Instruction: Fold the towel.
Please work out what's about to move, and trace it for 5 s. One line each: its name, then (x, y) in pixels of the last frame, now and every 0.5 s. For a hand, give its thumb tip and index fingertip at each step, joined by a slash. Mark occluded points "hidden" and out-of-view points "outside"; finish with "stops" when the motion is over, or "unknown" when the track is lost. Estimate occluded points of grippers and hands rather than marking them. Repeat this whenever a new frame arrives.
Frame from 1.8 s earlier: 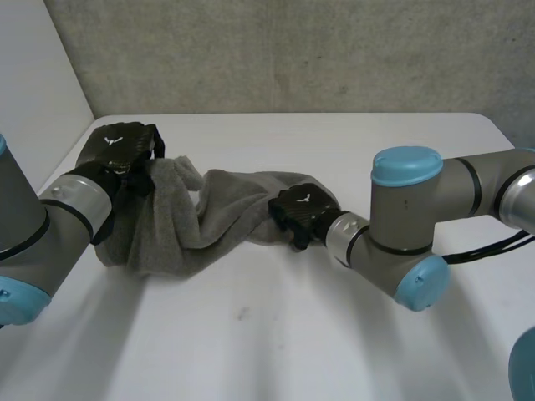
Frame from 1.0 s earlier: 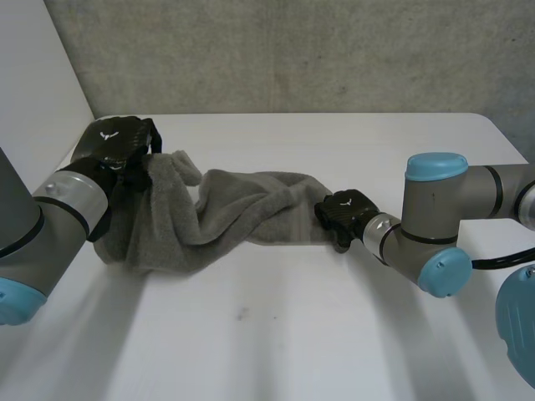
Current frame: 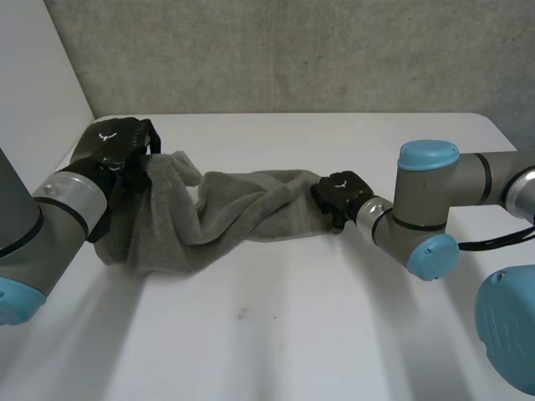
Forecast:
gray towel: (206, 211) (207, 213) (207, 214) (207, 214) (207, 214) (207, 213) (211, 216) (215, 198) (214, 167) (220, 176) (214, 185)
left robot hand: (146, 184)/(155, 153) (147, 187)/(157, 157) (148, 190)/(157, 159) (148, 190)/(158, 159) (149, 191)/(158, 160) (149, 191)/(158, 160) (150, 192)/(159, 161) (147, 153)/(155, 120) (124, 95)/(128, 57) (108, 113)/(110, 76) (128, 151)/(131, 121)
right robot hand: (336, 230)/(322, 211) (333, 222)/(318, 205) (331, 228)/(313, 207) (330, 238)/(310, 211) (330, 225)/(312, 205) (333, 218)/(318, 206) (340, 230)/(325, 223) (353, 202)/(336, 194) (388, 92)/(376, 86) (425, 76)/(411, 67) (403, 153)/(383, 134)

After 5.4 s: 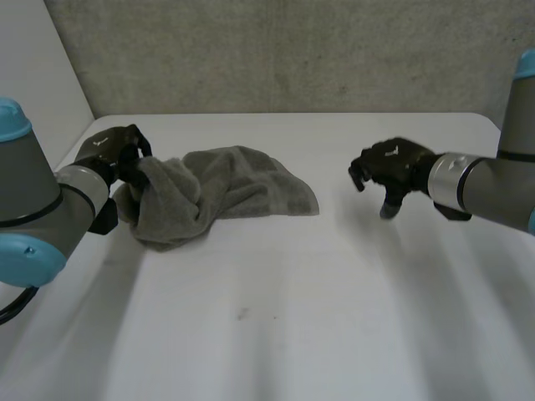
gray towel: (209, 193) (200, 185) (191, 176) (182, 167) (173, 158) (168, 155) (171, 161) (173, 166) (235, 207) (291, 230) (263, 149)
left robot hand: (144, 180)/(148, 157) (137, 116)/(144, 97) (130, 51)/(140, 36) (120, 7)/(133, 0) (111, 0)/(125, 0) (120, 0)/(134, 0) (125, 13)/(138, 0) (120, 18)/(131, 0) (145, 107)/(152, 83) (170, 181)/(173, 153) (163, 115)/(168, 89)
right robot hand: (386, 215)/(359, 188) (357, 218)/(336, 196) (328, 222)/(313, 204) (302, 270)/(278, 232) (260, 327)/(229, 275) (239, 273)/(227, 253) (286, 236)/(255, 183) (247, 222)/(239, 184) (303, 230)/(290, 205) (369, 227)/(345, 209) (355, 165)/(336, 146)

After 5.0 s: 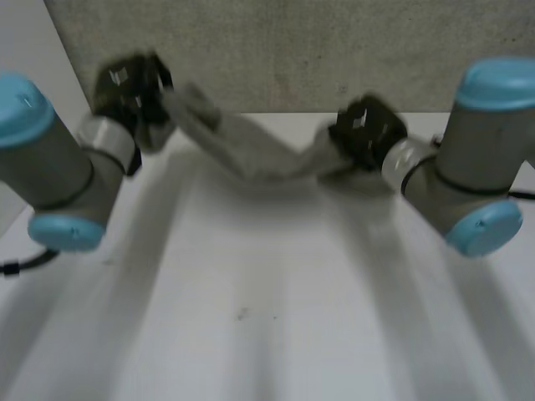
gray towel: (263, 149) (272, 232) (278, 236) (278, 236) (276, 236) (274, 236) (272, 237) (271, 238) (279, 225) (267, 162) (272, 120)
left robot hand: (163, 115)/(168, 89) (163, 236)/(173, 200) (166, 211)/(183, 150) (186, 234)/(214, 196) (177, 220)/(199, 196) (146, 228)/(166, 199) (128, 237)/(147, 206) (123, 235)/(142, 203) (118, 211)/(136, 176) (62, 116)/(76, 70) (75, 44)/(84, 5)
right robot hand: (355, 165)/(336, 146) (364, 263)/(336, 243) (385, 253)/(344, 200) (396, 247)/(354, 189) (400, 231)/(362, 172) (372, 239)/(336, 188) (362, 241)/(339, 213) (361, 248)/(340, 223) (380, 206)/(358, 184) (473, 76)/(457, 63) (490, 13)/(479, 0)

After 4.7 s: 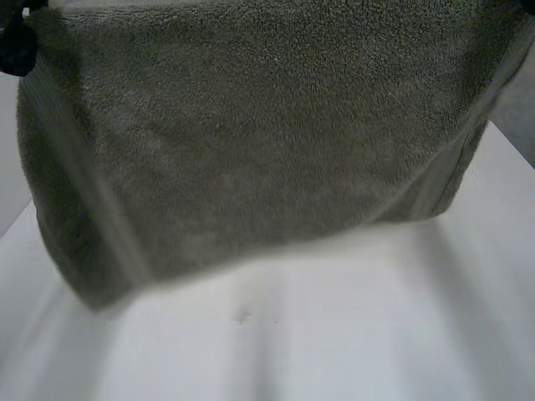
gray towel: (255, 127) (283, 116) (283, 137) (276, 165) (269, 194) (269, 197) (270, 201) (270, 203) (268, 203) (267, 202) (272, 211)
left robot hand: (27, 63)/(38, 10) (108, 31)/(114, 2) (129, 83)/(135, 57) (134, 155)/(142, 129) (140, 227)/(150, 200) (148, 231)/(165, 197) (157, 234)/(181, 193) (157, 237)/(185, 195) (148, 238)/(172, 206) (138, 240)/(158, 217) (120, 243)/(137, 225)
right robot hand: (527, 10)/(514, 0) (465, 16)/(455, 0) (436, 81)/(425, 65) (415, 162)/(403, 147) (395, 242)/(380, 228) (399, 244)/(383, 228) (404, 245)/(386, 227) (408, 245)/(389, 226) (410, 242)/(391, 224) (412, 240)/(393, 221) (428, 246)/(406, 227)

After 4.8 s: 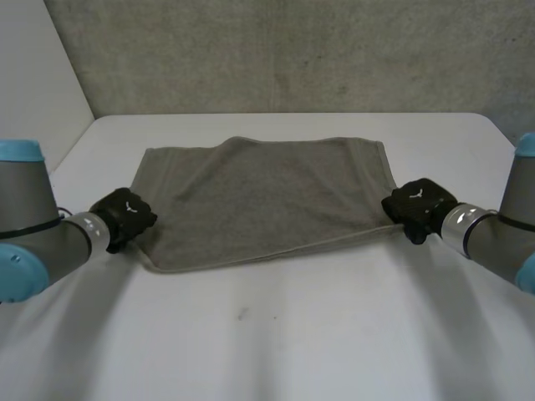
gray towel: (267, 202) (279, 225) (287, 235) (285, 218) (286, 213) (287, 216) (309, 218) (331, 221) (293, 222) (289, 226) (282, 226)
left robot hand: (132, 241)/(150, 224) (101, 247)/(118, 227) (109, 223)/(122, 204) (140, 185)/(149, 168) (149, 188)/(162, 145) (143, 212)/(160, 140) (139, 228)/(154, 149) (141, 235)/(154, 156) (139, 235)/(152, 156) (139, 237)/(153, 158) (143, 234)/(155, 154)
right robot hand: (414, 239)/(395, 220) (449, 257)/(422, 238) (441, 236)/(416, 218) (410, 189)/(393, 172) (411, 165)/(387, 126) (429, 215)/(397, 160) (471, 242)/(443, 198) (469, 222)/(449, 198) (255, 216)/(237, 194) (274, 241)/(251, 209) (342, 263)/(319, 236)

